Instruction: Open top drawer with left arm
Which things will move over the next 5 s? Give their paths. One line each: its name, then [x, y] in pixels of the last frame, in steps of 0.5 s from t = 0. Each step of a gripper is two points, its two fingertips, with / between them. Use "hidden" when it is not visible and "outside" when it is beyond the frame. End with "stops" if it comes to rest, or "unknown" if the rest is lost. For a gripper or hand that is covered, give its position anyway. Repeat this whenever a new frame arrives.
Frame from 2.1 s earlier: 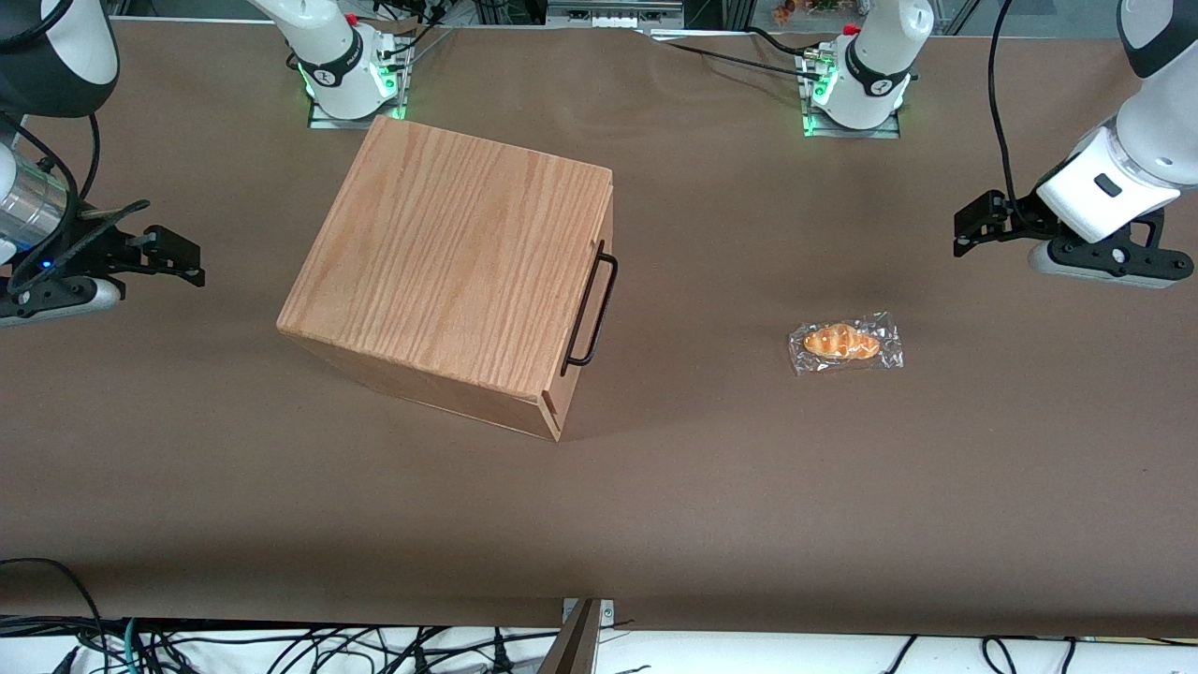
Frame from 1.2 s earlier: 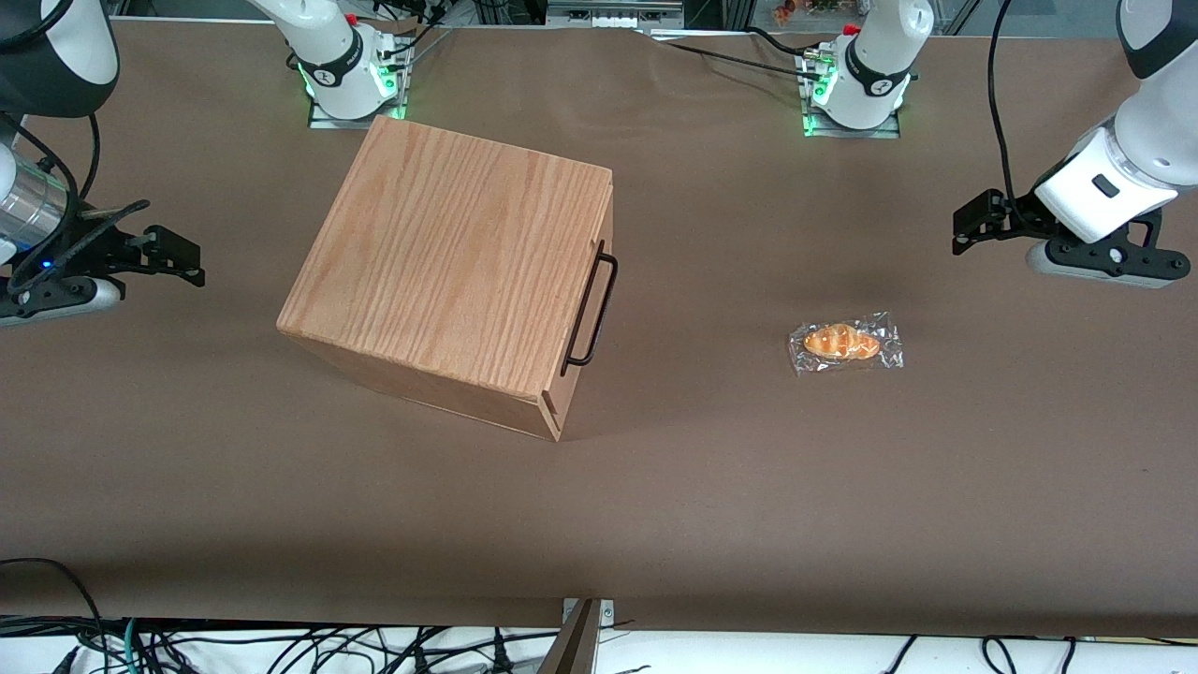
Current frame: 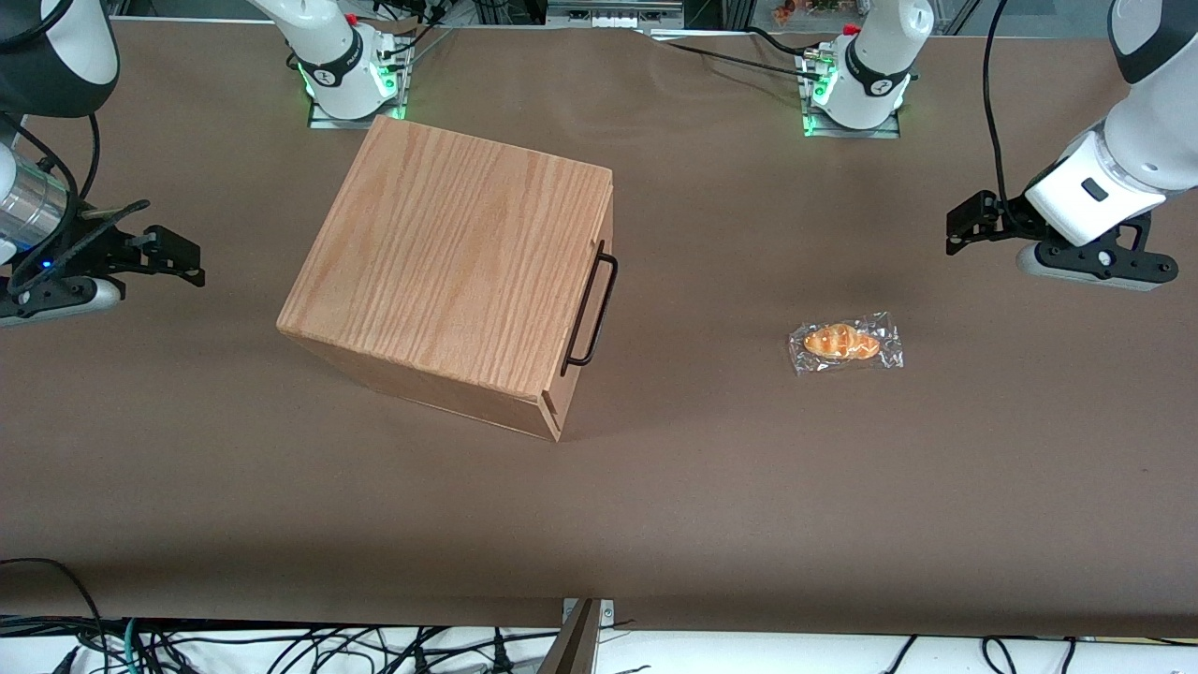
right gripper: [949, 251]/[949, 221] [926, 261]/[926, 231] [785, 271]/[784, 244] [691, 303]/[690, 280] [626, 320]/[625, 297] [588, 312]/[585, 291] [583, 313]/[580, 295] [586, 313]/[583, 299] [589, 313]/[587, 302] [594, 314]/[593, 303] [601, 317]/[599, 305]

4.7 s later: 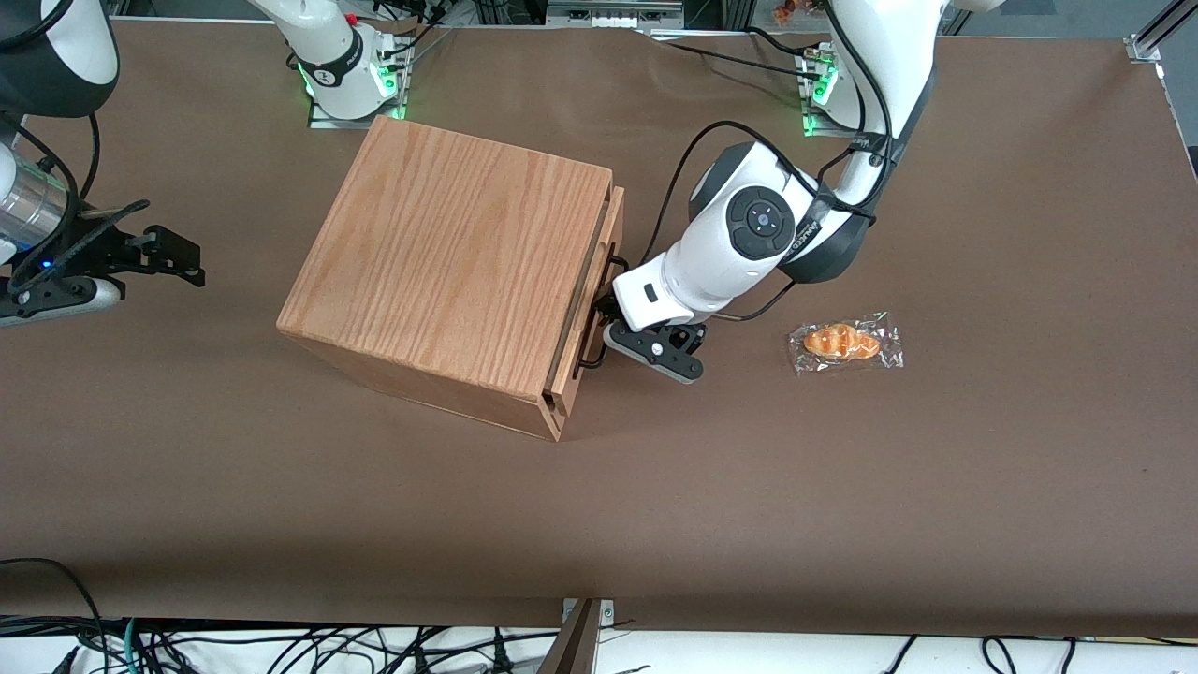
wooden top drawer with black handle: [500, 283] [510, 285] [529, 289] [552, 296] [568, 299] [577, 301] [583, 303] stops
right gripper: [595, 315]/[593, 303] [606, 318]/[604, 307] [624, 323]/[622, 314] [649, 331]/[647, 321] [665, 336]/[663, 327] [676, 338]/[674, 329] [682, 341]/[680, 330] [688, 343]/[686, 331] [696, 341]/[696, 321] [711, 319]/[713, 296] [805, 303]/[809, 277]

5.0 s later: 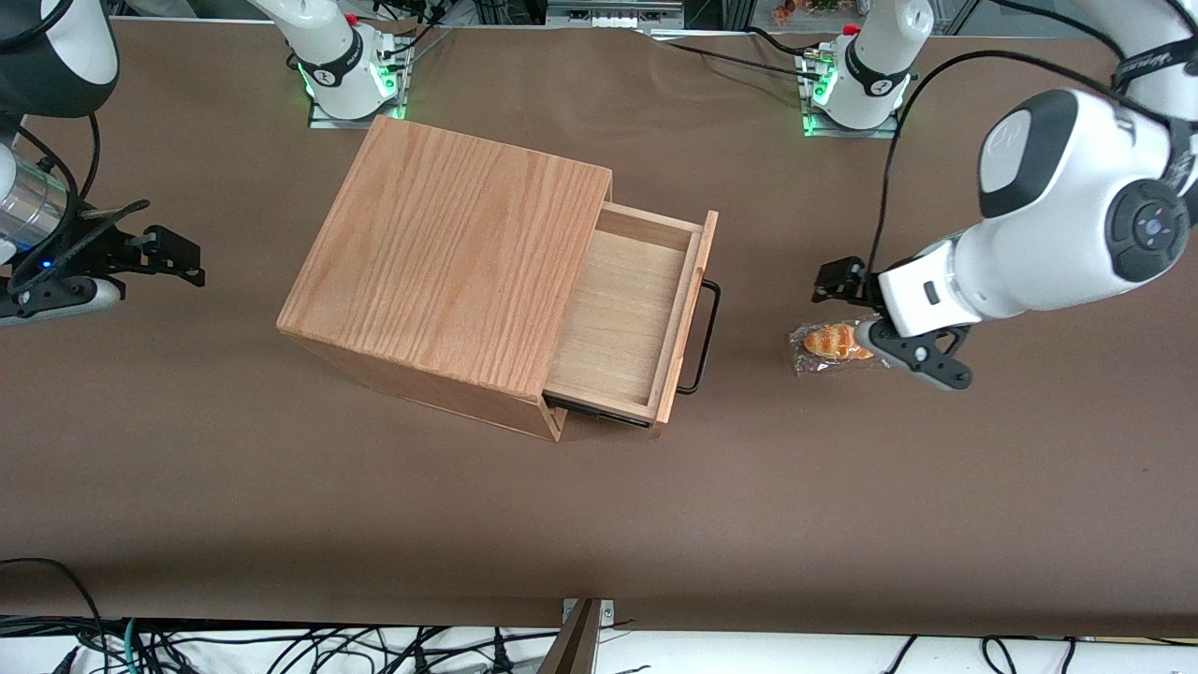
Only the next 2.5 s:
right gripper: [814, 301]/[818, 275] [869, 285]/[870, 258] [911, 271]/[909, 243] [917, 263]/[913, 234] [922, 255]/[918, 225] [927, 249]/[921, 219]

